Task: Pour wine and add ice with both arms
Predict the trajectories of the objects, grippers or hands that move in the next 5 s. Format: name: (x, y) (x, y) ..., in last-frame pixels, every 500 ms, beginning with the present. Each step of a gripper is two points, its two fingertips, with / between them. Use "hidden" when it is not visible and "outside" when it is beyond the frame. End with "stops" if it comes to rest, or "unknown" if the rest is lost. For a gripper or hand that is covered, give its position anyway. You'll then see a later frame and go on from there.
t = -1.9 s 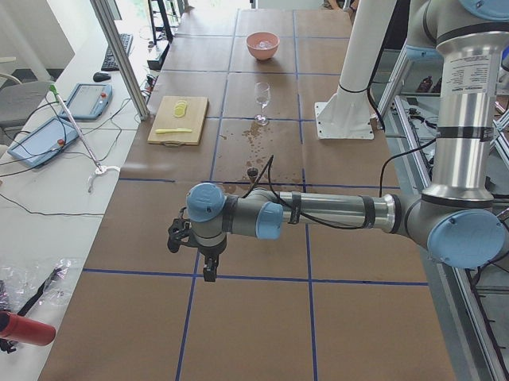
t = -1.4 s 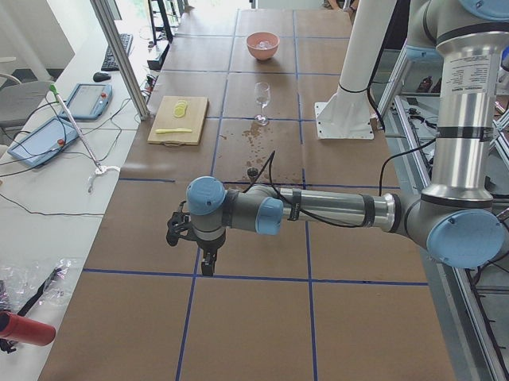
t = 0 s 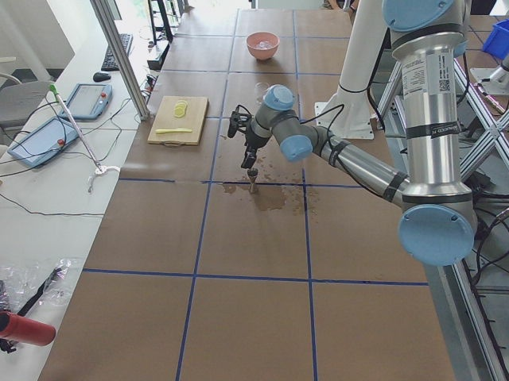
robot's left gripper: (244, 168)/(248, 148) (264, 170)/(265, 151) (277, 176)/(275, 158) (269, 185)/(267, 168) (262, 190)/(259, 174) (258, 190)/(256, 175) (254, 189)/(252, 175) (251, 190)/(249, 177) (248, 189)/(246, 178) (247, 188)/(245, 179) (244, 187)/(244, 184)

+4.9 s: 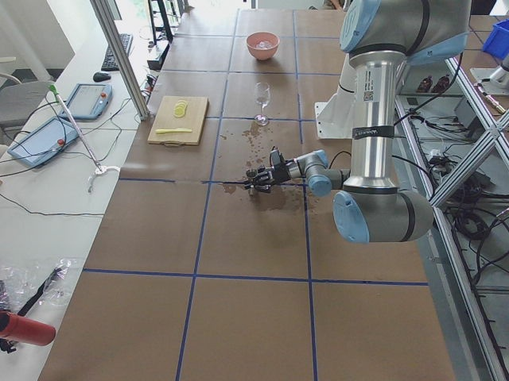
small metal jigger: (251, 180) (248, 171) (246, 158) (244, 144) (242, 131) (242, 114) (245, 100) (251, 89) (255, 84) stops
robot's left gripper: (245, 188)/(244, 184) (241, 178)/(241, 174) (238, 164)/(238, 160) (236, 149)/(236, 145) (233, 137)/(234, 133) (232, 120)/(233, 117) (234, 101)/(235, 99) (242, 90)/(244, 88) (248, 87)/(250, 86) (250, 89)/(251, 89) (250, 91)/(251, 92)
robot's right gripper: (246, 5)/outside (245, 4)/outside (246, 8)/(246, 3) (249, 17)/(250, 11) (252, 26)/(254, 20) (254, 31)/(257, 25) (257, 32)/(261, 27) (259, 36)/(263, 30) stops

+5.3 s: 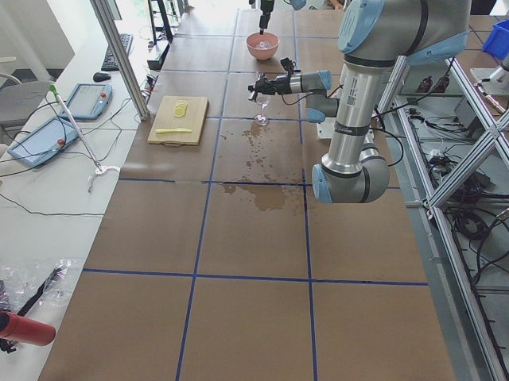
small metal jigger: (257, 87) (256, 86) (256, 85) (256, 85) (257, 86) (257, 85) (258, 83) (258, 82) (255, 90) (251, 100) (247, 110)
robot's left gripper: (248, 89)/(250, 91) (247, 88)/(249, 91) (247, 87)/(248, 90) (247, 89)/(248, 92) (247, 88)/(249, 91) (248, 86)/(249, 90) (250, 83)/(251, 86) (249, 84)/(251, 85) (248, 90)/(250, 89) (244, 99)/(246, 97) (239, 113)/(241, 111)

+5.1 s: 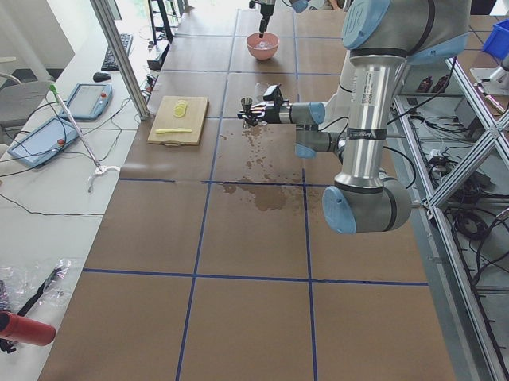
small metal jigger: (247, 112) (247, 126) (247, 140) (247, 144) (247, 149) (247, 151) (247, 153) (247, 157) (248, 165) (250, 173) (253, 177)
clear ice cube: (263, 44) (263, 44) (263, 44) (263, 44) (263, 44) (263, 44) (263, 44) (263, 43) (261, 39) (259, 34) (256, 27)
robot's left gripper: (239, 116)/(240, 114) (237, 134)/(240, 131) (239, 145)/(241, 142) (239, 152)/(241, 149) (239, 154)/(241, 151) (239, 158)/(241, 155) (239, 159)/(241, 155) (240, 159)/(241, 155) (240, 164)/(242, 161) (243, 177)/(245, 174) (247, 179)/(248, 175)
robot's right gripper: (262, 40)/(265, 34) (262, 44)/(266, 37) (261, 47)/(265, 40) (262, 48)/(265, 41) (262, 48)/(266, 43) (263, 48)/(266, 44) (264, 48)/(265, 46) (264, 47)/(266, 45) (263, 44)/(265, 42) (260, 38)/(261, 36) (257, 30)/(259, 29)

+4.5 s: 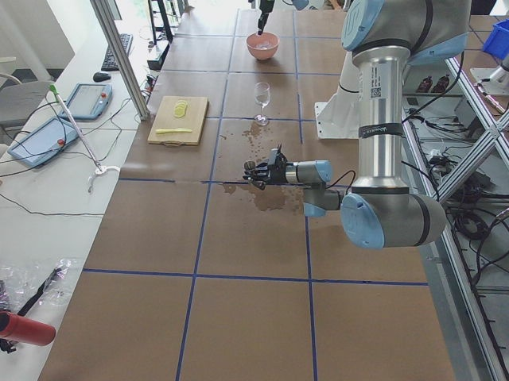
clear ice cube: (259, 34) (256, 26) (255, 24) (254, 21) (252, 21) (251, 20) (249, 20) (248, 22) (246, 24) (250, 38) (255, 55)
robot's left gripper: (244, 177)/(245, 174) (247, 179)/(248, 176) (246, 179)/(247, 176) (246, 181)/(248, 174) (247, 182)/(251, 169) (253, 185)/(259, 168) (257, 190)/(264, 173) (268, 187)/(276, 171) (278, 184)/(285, 168) (281, 183)/(287, 166) (282, 182)/(288, 164)
robot's right gripper: (260, 37)/(261, 36) (257, 30)/(258, 29) (256, 26)/(257, 25) (255, 25)/(256, 24) (254, 25)/(255, 24) (252, 24)/(253, 23) (251, 23)/(252, 22) (250, 23)/(251, 23) (248, 26)/(248, 26) (249, 39)/(249, 39) (255, 58)/(256, 58)

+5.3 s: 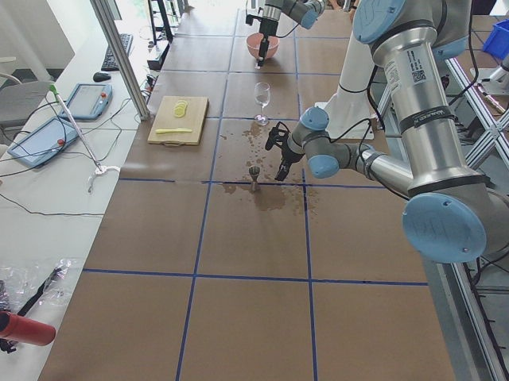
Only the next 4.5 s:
clear ice cube: (258, 67) (261, 74) (264, 81) (264, 91) (262, 101) hidden hidden hidden (262, 101) (262, 101)
robot's left gripper: (277, 180)/(283, 162) (277, 175)/(283, 158) (282, 171)/(288, 153) (279, 168)/(285, 150) (266, 156)/(272, 140) (235, 134)/(244, 120) (210, 137)/(219, 120) (175, 177)/(188, 158) (167, 221)/(183, 197) (187, 266)/(201, 239)
robot's right gripper: (261, 69)/(261, 69) (266, 80)/(267, 79) (266, 84)/(267, 84) (266, 84)/(267, 83) (267, 74)/(268, 73) (252, 56)/(255, 54) (237, 44)/(238, 38) (224, 33)/(222, 24) (224, 16)/(221, 9) (233, 10)/(230, 3)

